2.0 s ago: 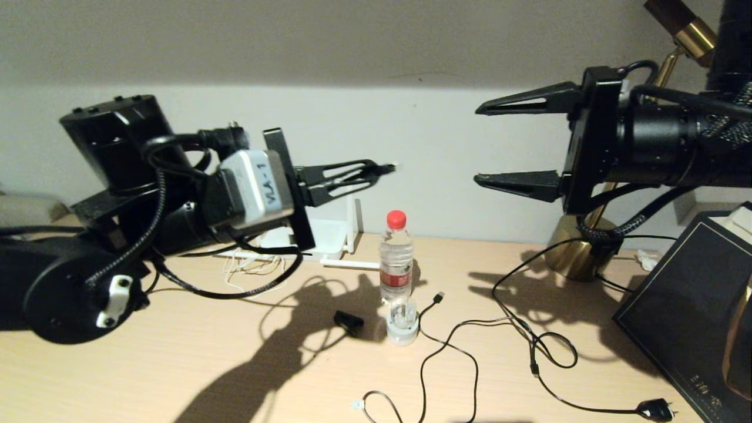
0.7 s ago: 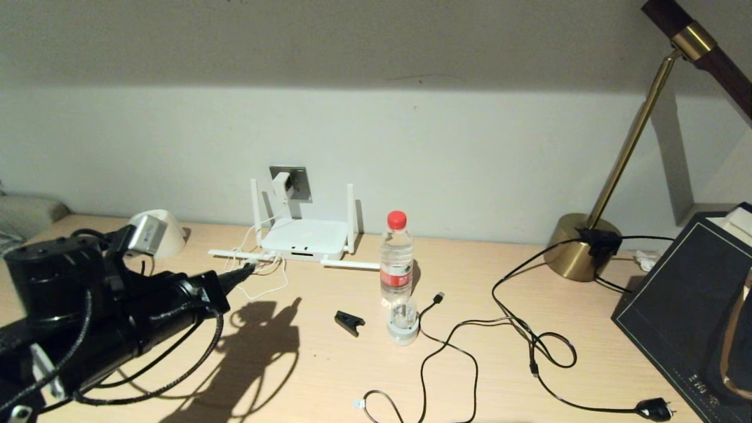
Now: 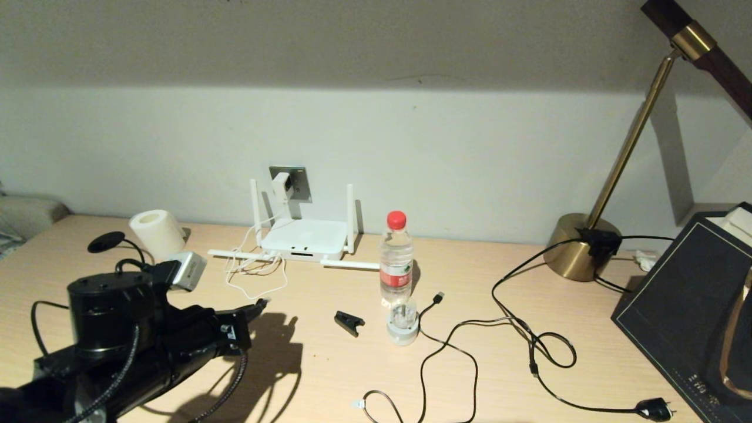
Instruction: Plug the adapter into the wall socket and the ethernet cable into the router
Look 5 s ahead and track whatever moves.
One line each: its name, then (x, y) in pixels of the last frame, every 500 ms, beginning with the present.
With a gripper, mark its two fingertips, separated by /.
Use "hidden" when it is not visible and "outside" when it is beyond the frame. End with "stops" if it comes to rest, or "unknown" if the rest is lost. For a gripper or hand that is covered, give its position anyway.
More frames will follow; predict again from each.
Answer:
black ethernet cable: (112, 347) (111, 350) (108, 350) (110, 345) (122, 315) (131, 319) (138, 316) (144, 311) (148, 308) (151, 307) (154, 306)
robot's left gripper: (249, 305)/(252, 305) (248, 314)/(250, 314) (241, 313)/(243, 313) (247, 307)/(249, 307) (249, 294)/(251, 294) (268, 283)/(270, 283) (274, 280)/(275, 280) (276, 271)/(278, 271) (275, 266)/(276, 266) (279, 263)/(281, 263) (283, 264)/(285, 264)

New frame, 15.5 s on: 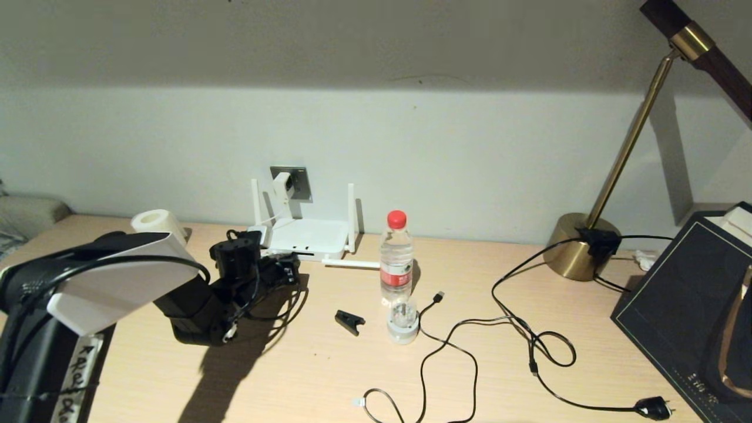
robot's left gripper: (291, 257)/(293, 257) (292, 258)/(293, 258) (286, 258)/(300, 258) (278, 258)/(307, 258) (280, 256)/(316, 257) (281, 255)/(321, 258) (281, 247)/(310, 249) (234, 229)/(235, 229) (160, 403)/(161, 404) outside outside

